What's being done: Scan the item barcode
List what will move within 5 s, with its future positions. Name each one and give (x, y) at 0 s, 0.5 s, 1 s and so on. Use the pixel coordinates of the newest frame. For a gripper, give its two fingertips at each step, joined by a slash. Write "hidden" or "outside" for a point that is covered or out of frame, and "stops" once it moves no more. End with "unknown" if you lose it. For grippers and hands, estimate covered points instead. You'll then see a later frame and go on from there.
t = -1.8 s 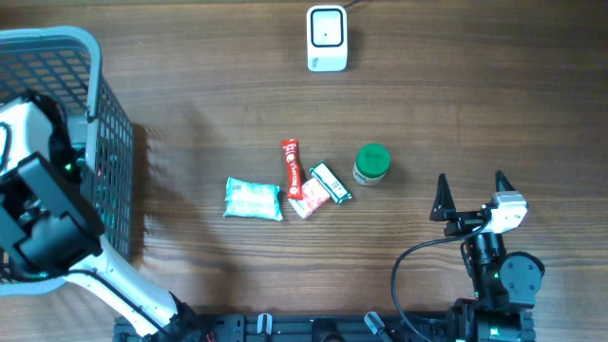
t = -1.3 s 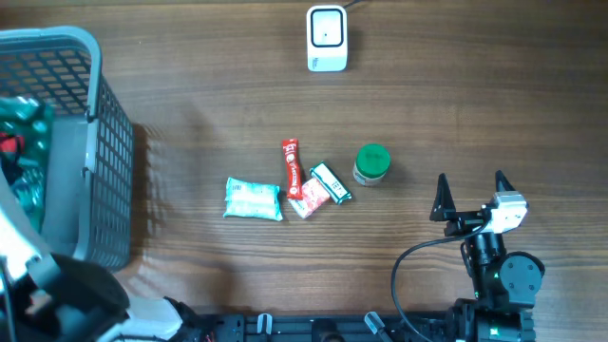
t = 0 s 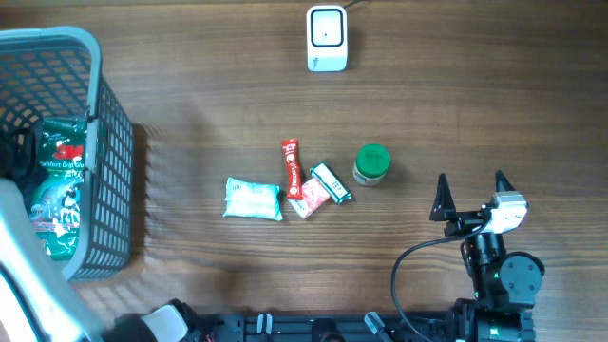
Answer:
green 3M glove package: (59, 188) (59, 188) (56, 188) (14, 95) (103, 83) (188, 125) (223, 160) (209, 163) (198, 182) stops
robot's left gripper: (18, 175)/outside (77, 200)/(36, 178) (73, 197)/(70, 195) (3, 144)/(3, 144) (51, 118)/(51, 117) (223, 107)/(223, 107) (217, 186)/(219, 180) (199, 170)/(199, 167) (208, 202)/(199, 162) (177, 119)/(195, 68) (48, 50)/(124, 16)

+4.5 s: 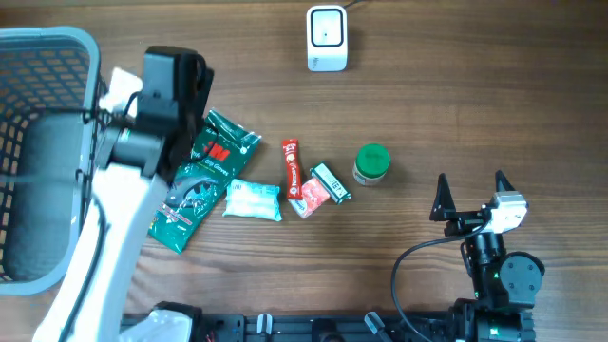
robot's left gripper: (177, 119)/(195, 68) (48, 50)/(124, 16) outside/(95, 40) outside outside/(15, 226) outside outside outside (83, 216)/(161, 221) (130, 202)/(193, 207) (138, 207)/(198, 211)
robot's right gripper: (442, 176)/(494, 172) (442, 176)/(494, 172) (442, 176)/(494, 172) (448, 175)/(504, 172) (430, 178)/(443, 182) (408, 197)/(414, 196) (413, 195)/(434, 208) (427, 183)/(458, 204) (422, 176)/(452, 217) (375, 146)/(379, 193) (373, 146)/(372, 189)

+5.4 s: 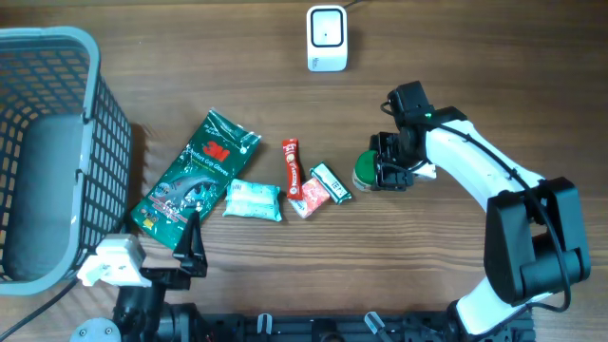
small jar with green lid: (370, 171) (384, 176) (395, 180) (396, 180) (396, 180) (396, 180) (393, 179) (390, 179) stops
robot's left gripper: (133, 211)/(193, 211) (137, 203)/(194, 200) (151, 189)/(205, 191) (184, 197)/(232, 208) (187, 182)/(236, 200) (190, 182)/(238, 201) stops
robot's right gripper: (371, 159)/(374, 187) (376, 156)/(399, 174) (377, 177)/(419, 188) (384, 164)/(429, 175) (381, 169)/(427, 181) (378, 169)/(423, 182) (377, 177)/(410, 181) (375, 170)/(401, 184) (372, 163)/(405, 180) (372, 159)/(417, 166) (369, 180)/(412, 176)

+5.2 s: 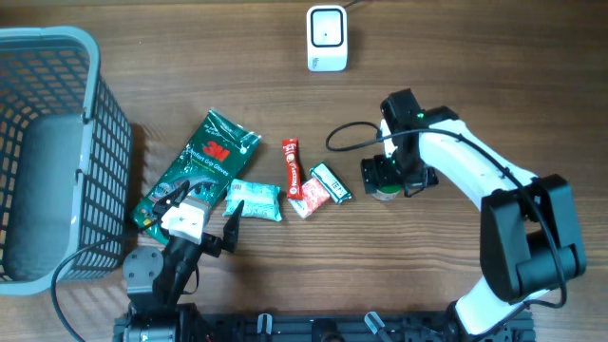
small jar with green lid: (387, 181) (386, 181) (384, 181) (383, 186) (373, 198) (362, 211) (358, 223) (375, 237) (384, 140) (360, 41) (336, 23)
robot's right gripper: (368, 189)/(410, 185) (366, 185)/(408, 179) (363, 190)/(403, 182) (367, 192)/(395, 190) (335, 189)/(360, 203) (332, 203)/(355, 223) (330, 223)/(355, 241) (342, 234)/(368, 249) (375, 124)/(404, 135) (338, 20)/(368, 21) (322, 25)/(348, 22)

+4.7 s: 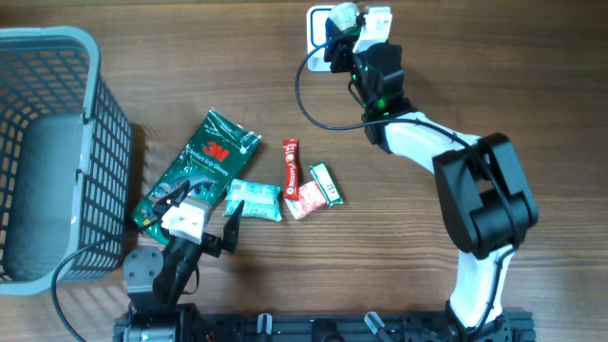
small jar with green lid: (344, 21) (337, 22) (351, 17) (592, 144) (599, 159) (599, 156) stops
robot's right gripper: (329, 21)/(357, 19) (315, 19)/(342, 15) (379, 9)/(410, 10) (584, 113)/(606, 136) (599, 146)/outside (591, 103)/(601, 155) (350, 173)/(371, 179) (297, 188)/(298, 188) (286, 205)/(316, 194) (282, 205)/(308, 212) (289, 192)/(323, 184)

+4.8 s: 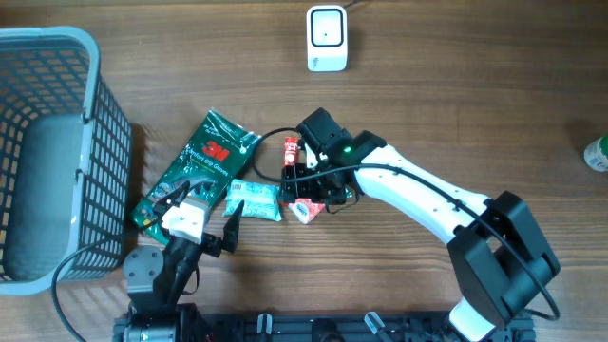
small pink packet: (308, 204) (310, 204) (311, 209) (312, 214) (313, 217) (316, 217) (316, 217) (315, 220) (315, 222) (307, 223) (304, 220)
robot's right gripper: (281, 197)/(313, 197) (289, 188)/(320, 176) (289, 195)/(317, 185) (294, 200)/(319, 192) (312, 198)/(321, 197) (318, 210)/(338, 200) (314, 215)/(326, 203) (318, 209)/(321, 206) (328, 221)/(329, 222) (317, 226)/(318, 227) (314, 219)/(315, 220)

